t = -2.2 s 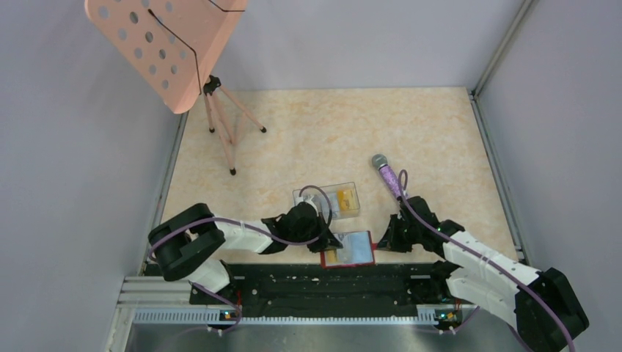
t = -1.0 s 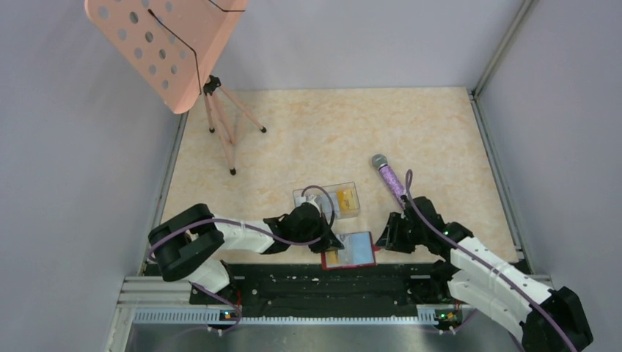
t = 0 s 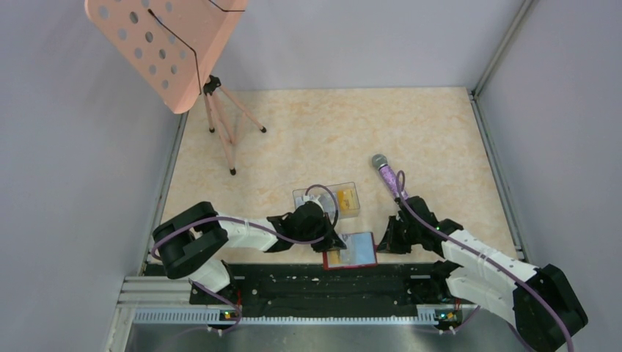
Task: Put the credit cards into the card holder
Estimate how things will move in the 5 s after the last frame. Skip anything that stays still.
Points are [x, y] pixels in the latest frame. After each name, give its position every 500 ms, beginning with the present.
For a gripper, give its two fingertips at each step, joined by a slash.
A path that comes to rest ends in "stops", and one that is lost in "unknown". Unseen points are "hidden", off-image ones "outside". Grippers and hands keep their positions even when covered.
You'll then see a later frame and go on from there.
robot's left gripper: [345, 247]/[345, 247] [347, 247]/[347, 247] [347, 247]/[347, 247] [348, 248]/[348, 248] [346, 247]/[346, 247] [346, 244]/[346, 244] [349, 246]/[349, 246] [345, 248]/[345, 248] [351, 251]/[351, 251] [346, 254]/[358, 252] [342, 256]/[356, 255]

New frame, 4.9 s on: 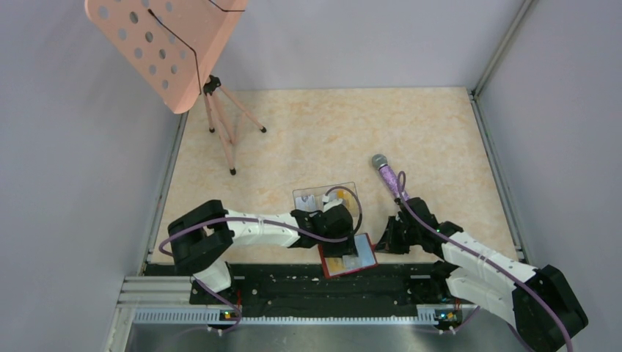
robot's left gripper: [343, 255]/[356, 254] [341, 257]/[354, 257] [336, 259]/[349, 260] [341, 259]/[351, 260] [353, 256]/[363, 258] [328, 258]/[341, 257] [322, 256]/[330, 253] [336, 249]/[340, 248] [333, 244]/[342, 242] [325, 255]/[333, 253] [326, 255]/[335, 254]
robot's right gripper: [375, 249]/[375, 249] [375, 249]/[375, 249] [375, 249]/[375, 249] [375, 249]/[375, 249] [375, 249]/[375, 249] [378, 244]/[383, 245] [360, 248]/[361, 248] [355, 250]/[355, 250] [354, 251]/[354, 251] [349, 253]/[349, 253] [349, 253]/[349, 253]

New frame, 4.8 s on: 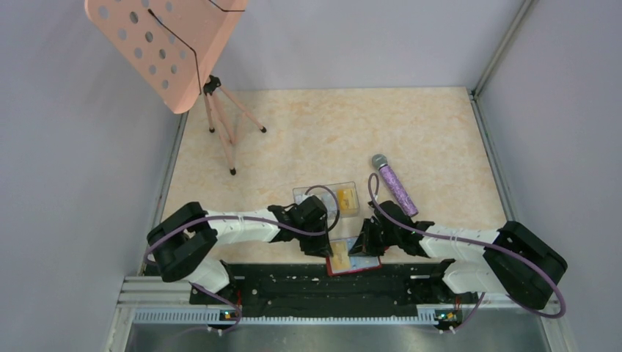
robot's left gripper: [326, 255]/[332, 254] [326, 255]/[336, 254] [327, 256]/[337, 256] [332, 254]/[332, 254] [336, 251]/[337, 251] [339, 248]/[346, 249] [352, 248]/[356, 248] [360, 251]/[367, 251] [349, 250]/[357, 250] [329, 234]/[341, 235] [308, 197]/[317, 194]
robot's right gripper: [349, 253]/[349, 253] [349, 253]/[349, 253] [349, 253]/[349, 253] [350, 253]/[350, 253] [354, 251]/[354, 251] [357, 243]/[359, 244] [361, 242]/[365, 243] [364, 243]/[374, 246] [372, 249]/[374, 250] [374, 242]/[388, 244] [351, 211]/[367, 213]

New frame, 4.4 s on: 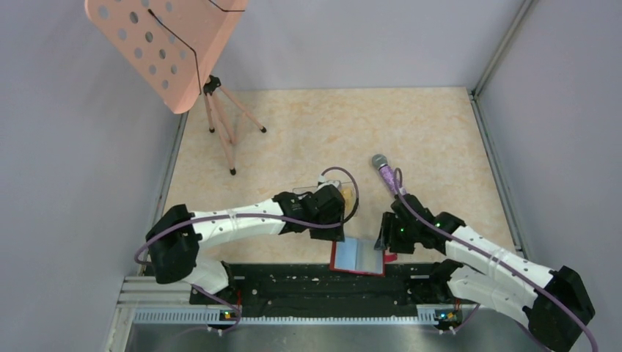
robot's left gripper: [330, 237]/[342, 238] [313, 201]/[322, 198] [296, 197]/[304, 195] [288, 205]/[295, 204] [293, 209]/[295, 209] [293, 209]/[294, 209] [293, 209]/[294, 209] [293, 209]/[294, 209] [292, 209]/[294, 209] [296, 197]/[298, 197] [299, 205]/[307, 204]
robot's right gripper: [376, 246]/[389, 249] [357, 217]/[373, 219] [327, 198]/[336, 199] [317, 206]/[324, 207] [310, 209]/[311, 209] [309, 209]/[309, 209] [303, 203]/[303, 203] [298, 201]/[300, 202] [310, 208]/[316, 208] [313, 207]/[321, 208] [316, 208]/[317, 208]

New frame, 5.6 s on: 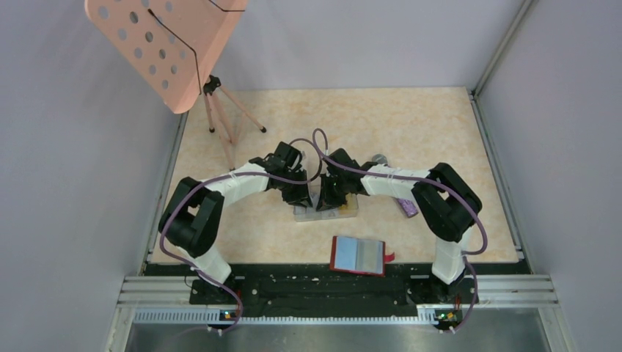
silver credit card: [310, 202] [310, 200] [307, 188] [317, 202] [344, 231] [351, 242] [350, 248] stops
robot's left gripper: [309, 206]/[311, 205] [312, 204]/[312, 204] [306, 192]/[306, 192] [314, 205]/[314, 205] [343, 239]/[343, 239] [348, 245]/[348, 245] [344, 249]/[344, 249] [347, 251]/[347, 251] [350, 254]/[350, 254] [353, 253]/[353, 253] [342, 251]/[342, 251]
robot's right gripper: [317, 210]/[317, 210] [317, 208]/[318, 208] [319, 185]/[326, 185] [350, 215]/[356, 215] [374, 252]/[376, 252] [374, 257]/[375, 257] [381, 256]/[382, 256] [389, 257]/[390, 257] [389, 259]/[389, 259] stops

